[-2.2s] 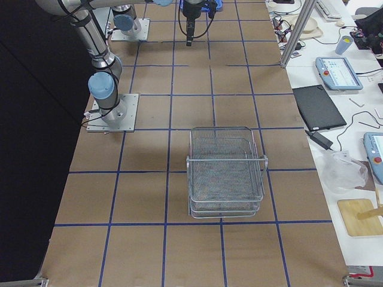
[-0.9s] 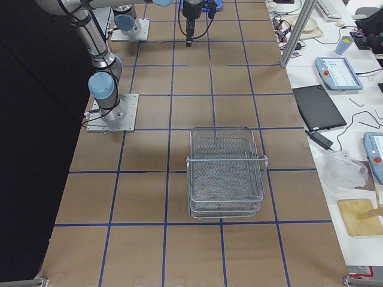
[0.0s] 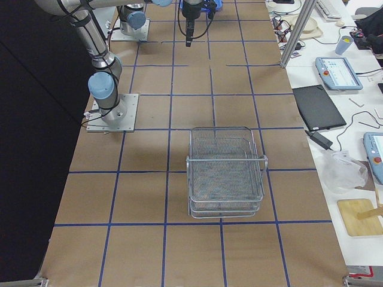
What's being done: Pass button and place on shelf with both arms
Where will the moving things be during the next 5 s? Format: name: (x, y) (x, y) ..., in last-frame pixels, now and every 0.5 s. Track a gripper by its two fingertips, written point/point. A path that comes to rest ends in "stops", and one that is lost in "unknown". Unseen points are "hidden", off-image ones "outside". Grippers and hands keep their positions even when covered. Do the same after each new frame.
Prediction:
robot's left gripper: outside outside outside outside outside outside/(200, 3) outside/(200, 2) outside/(200, 2) outside/(200, 1) outside outside
robot's right gripper: (189, 34)/(189, 46) (189, 35)/(188, 47) (189, 35)/(188, 47) (189, 35)/(188, 47) (189, 35)/(188, 47) (190, 35)/(188, 47) (192, 31)/(189, 44) (197, 26)/(191, 40) (205, 22)/(194, 36) (212, 15)/(198, 27) (219, 14)/(203, 24)

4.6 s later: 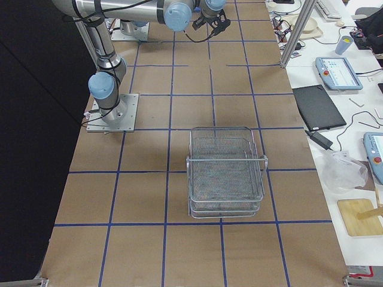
robot's left gripper: outside outside (214, 5)/(216, 2) (216, 5)/outside (211, 5)/outside (209, 8)/(210, 1) (207, 11)/(206, 4) stops
robot's right gripper: (214, 15)/(199, 26) (219, 14)/(202, 23) (218, 12)/(201, 19) (222, 11)/(205, 16) (225, 16)/(208, 17) (225, 18)/(208, 18) (222, 13)/(205, 14) (220, 14)/(203, 13) (218, 13)/(200, 13) (216, 11)/(199, 10) (214, 10)/(197, 9)

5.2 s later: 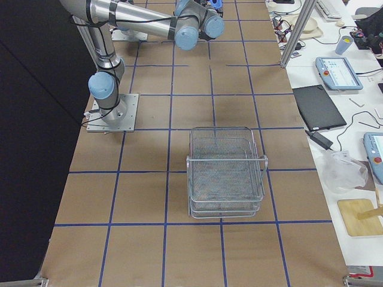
red and blue push button: hidden hidden hidden hidden hidden hidden (210, 50) (213, 68) (216, 96) (224, 119) (227, 133)
robot's left gripper: (206, 11)/(205, 4) (206, 11)/(205, 4) (206, 11)/(205, 4) (206, 14)/(205, 4) (205, 16)/outside (209, 15)/(211, 0) (210, 10)/(213, 4) outside/(208, 0) outside outside outside
robot's right gripper: (214, 10)/(197, 9) (212, 10)/(199, 9) (209, 9)/(202, 9) (210, 9)/(203, 9) (211, 12)/(204, 12) (216, 21)/(209, 22) (216, 37)/(210, 40) (212, 65)/(208, 71) (215, 90)/(215, 96) (227, 112)/(228, 118) (228, 127)/(228, 133)

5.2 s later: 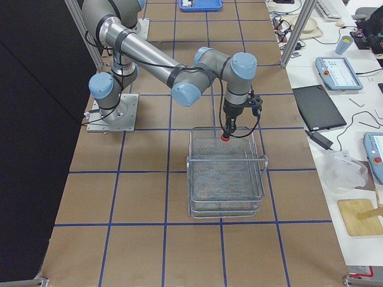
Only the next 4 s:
robot's right gripper: (227, 129)/(228, 135) (226, 131)/(226, 137) (225, 128)/(226, 140) (218, 113)/(218, 129) (207, 85)/(205, 101) (205, 52)/(204, 66) (197, 41)/(197, 52) stops

